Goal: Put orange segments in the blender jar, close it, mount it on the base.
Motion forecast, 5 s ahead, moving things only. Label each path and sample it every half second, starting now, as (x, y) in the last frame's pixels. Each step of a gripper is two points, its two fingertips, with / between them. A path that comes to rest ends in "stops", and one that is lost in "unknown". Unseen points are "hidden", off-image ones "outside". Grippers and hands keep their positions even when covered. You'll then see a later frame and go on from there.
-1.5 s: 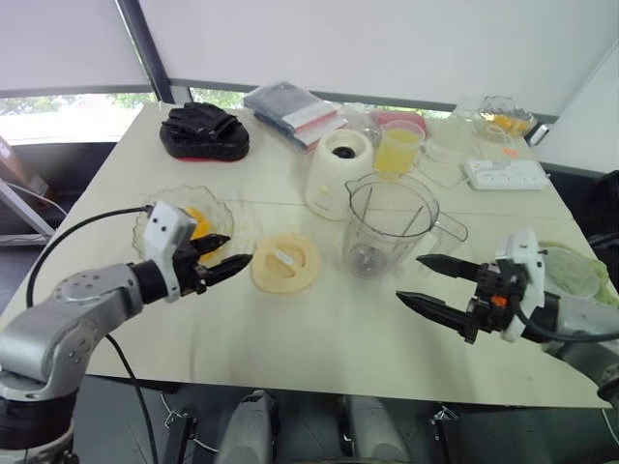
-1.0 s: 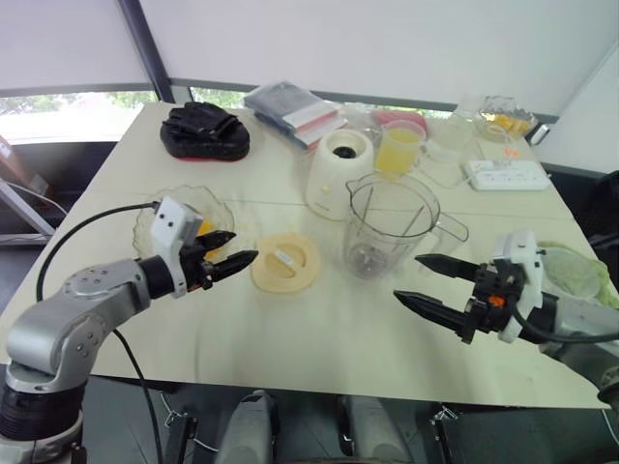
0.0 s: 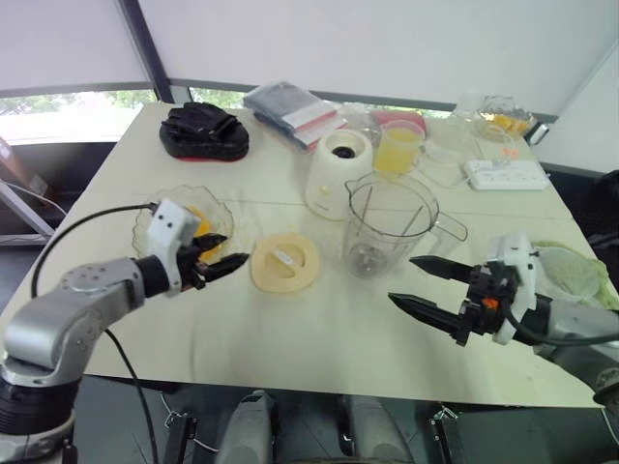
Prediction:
orange segment: (210, 221) (210, 221) (210, 221) (210, 221) (210, 221) (210, 221) (210, 221) (221, 222) (218, 211) (231, 174) (286, 127)
left gripper: (227, 237)/(250, 255) (214, 230)/(224, 243) (200, 223)/(198, 231) (208, 235)/(202, 241) (213, 231)/(210, 242) (208, 223)/(212, 246) (211, 212)/(218, 236) (222, 215)/(225, 235) (216, 200)/(218, 218) (231, 160)/(232, 165) (289, 109)/(290, 113)
right gripper: (409, 260)/(388, 295) (402, 261)/(379, 296) (394, 262)/(370, 297) (396, 257)/(371, 292) (396, 255)/(373, 290) (398, 254)/(374, 289) (399, 254)/(374, 288) (396, 253)/(374, 289) (391, 258)/(368, 293) stops

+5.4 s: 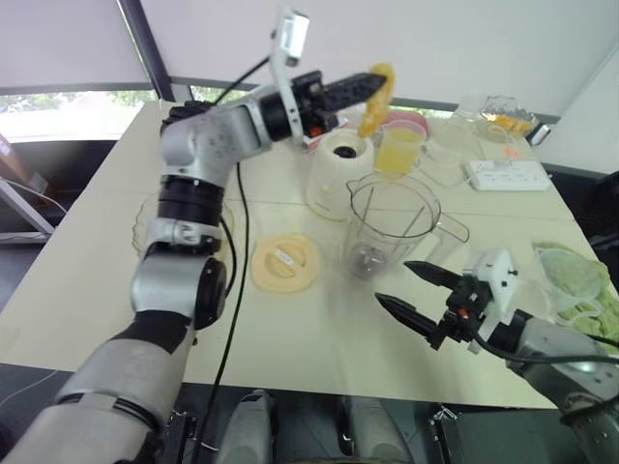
orange segment: (378, 100) (396, 208) (381, 251) (378, 260) stops
left gripper: (384, 75)/(386, 80) (403, 196)/(407, 201) (398, 178)/(414, 201) (368, 155)/(388, 182) (321, 202)/(343, 229) (312, 252)/(333, 287) (317, 271)/(338, 309) (314, 277)/(336, 314) (311, 277)/(335, 314) stops
right gripper: (403, 263)/(374, 294) (419, 279)/(383, 305) (424, 281)/(387, 306) (445, 290)/(406, 314) (521, 285)/(466, 292) (581, 322)/(518, 305) (614, 345)/(557, 326) (617, 334)/(586, 313) (617, 328)/(586, 312) (617, 316)/(583, 310) (615, 305)/(586, 304)

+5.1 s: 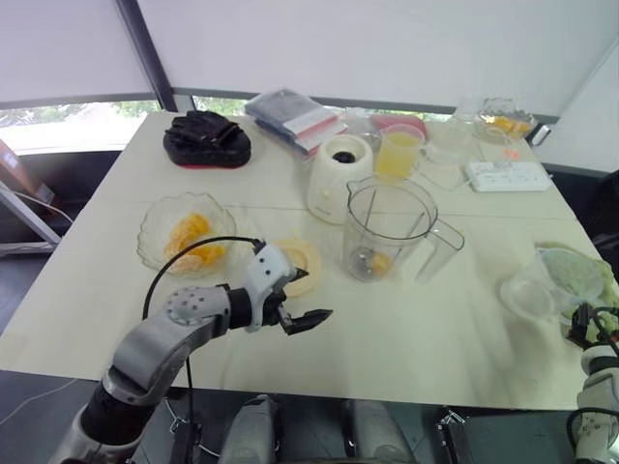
translucent measuring cup: (550, 284) (552, 284) (558, 290) (566, 287) (549, 216) (525, 141) (511, 129) (488, 141) (467, 157) (455, 166) (460, 164)
left gripper: (309, 273)/(334, 310) (309, 271)/(334, 308) (309, 270)/(333, 307) (309, 263)/(331, 301) (306, 251)/(327, 286) (305, 235)/(325, 269) (305, 213)/(329, 243) (307, 204)/(333, 232) (309, 203)/(335, 233) (314, 206)/(338, 238) (314, 208)/(339, 241)
right gripper: (614, 303)/(586, 303) (596, 301)/(586, 301) (603, 299)/(595, 299) (612, 290)/(604, 291) (605, 203)/(595, 205) (592, 110)/(580, 111) (573, 84)/(561, 88) (547, 89)/(536, 95) (520, 104)/(511, 115) (501, 107)/(493, 117) (511, 116)/(502, 124)

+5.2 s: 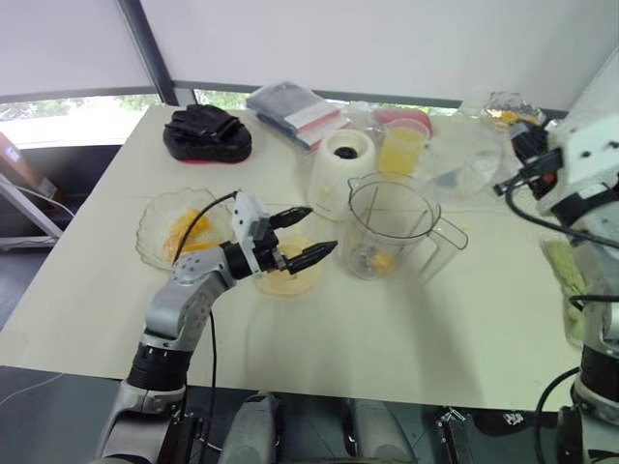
translucent measuring cup: (464, 162) (526, 187) (552, 234) (547, 265) (541, 273) (540, 273) (538, 273) (540, 273) (542, 275) stops
left gripper: (313, 209)/(339, 242) (313, 211)/(338, 244) (311, 214)/(336, 247) (314, 230)/(333, 269) (317, 250)/(330, 297) (320, 256)/(330, 304) (322, 253)/(333, 299) (322, 247)/(334, 293) (315, 239)/(326, 281) (310, 236)/(322, 279) (308, 235)/(320, 277)
right gripper: (519, 120)/(510, 127) (591, 169)/(581, 173) (608, 237)/(598, 240) (596, 275)/(586, 278) (589, 284)/(579, 286) (590, 289)/(576, 290) (587, 297)/(567, 295) (573, 308)/(550, 299) (513, 294)/(496, 294) (487, 282)/(458, 285) (467, 267)/(430, 271)

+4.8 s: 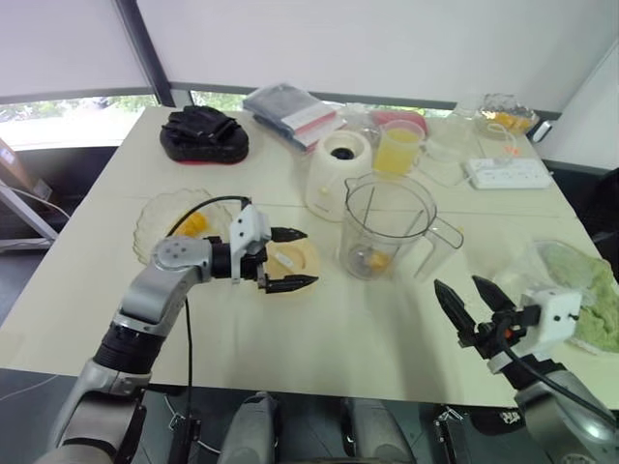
orange segment: (377, 260) (378, 260) (379, 260) (381, 262) (380, 268) (376, 268) (363, 271) (368, 272) (371, 272) (378, 270) (382, 269)
clear blender jar: (387, 227) (387, 227) (387, 227) (389, 228) (386, 233) (379, 231) (365, 232) (361, 234) (365, 234) (370, 232) (374, 231)
beige blender lid: (286, 266) (286, 266) (286, 266) (286, 266) (286, 266) (286, 266) (286, 266) (286, 266) (286, 266) (277, 269) (282, 250)
left gripper: (308, 235)/(319, 278) (306, 234)/(318, 277) (304, 233)/(316, 276) (292, 226)/(305, 267) (277, 231)/(282, 271) (293, 222)/(281, 261) (286, 246)/(267, 280) (287, 250)/(267, 282) (289, 256)/(273, 285) (288, 262)/(284, 272) (292, 241)/(291, 252)
right gripper: (472, 276)/(434, 279) (466, 258)/(427, 261) (463, 244)/(422, 244) (452, 240)/(427, 235) (443, 237)/(432, 237) (439, 231)/(429, 232) (425, 229)/(416, 230) (424, 231)/(414, 232) (427, 230)/(418, 231) (434, 229)/(425, 230) (440, 226)/(430, 227)

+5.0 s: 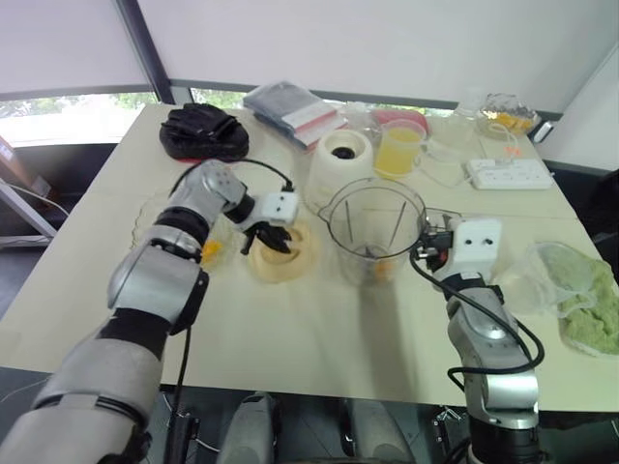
orange segment: (382, 269) (377, 267) (368, 265) (353, 267) (350, 267) (351, 267) (350, 268) (345, 268) (344, 269) (348, 270) (349, 272)
clear blender jar: (374, 231) (375, 229) (368, 227) (352, 230) (349, 229) (350, 229) (349, 230) (343, 230) (341, 231) (345, 233) (349, 234)
beige blender lid: (282, 250) (285, 210) (290, 175) (324, 164) (354, 181) (358, 193) (357, 199) (345, 211) (339, 218) (343, 220) (351, 217)
left gripper: (292, 241)/(291, 252) (295, 200)/(293, 214) (300, 163)/(298, 180) (334, 151)/(332, 169) (366, 170)/(362, 188) (372, 183)/(367, 200) (371, 189)/(364, 206) (358, 202)/(351, 218) (352, 210)/(345, 227) (357, 212)/(350, 227) (362, 204)/(360, 219)
right gripper: (440, 226)/(430, 227) (438, 227)/(428, 228) (428, 226)/(419, 227) (411, 226)/(401, 227) (408, 226)/(398, 227) (408, 227)/(399, 228) (407, 228)/(397, 229) (400, 227)/(391, 228) (398, 227)/(388, 228) (400, 230)/(391, 231) (405, 230)/(396, 231)

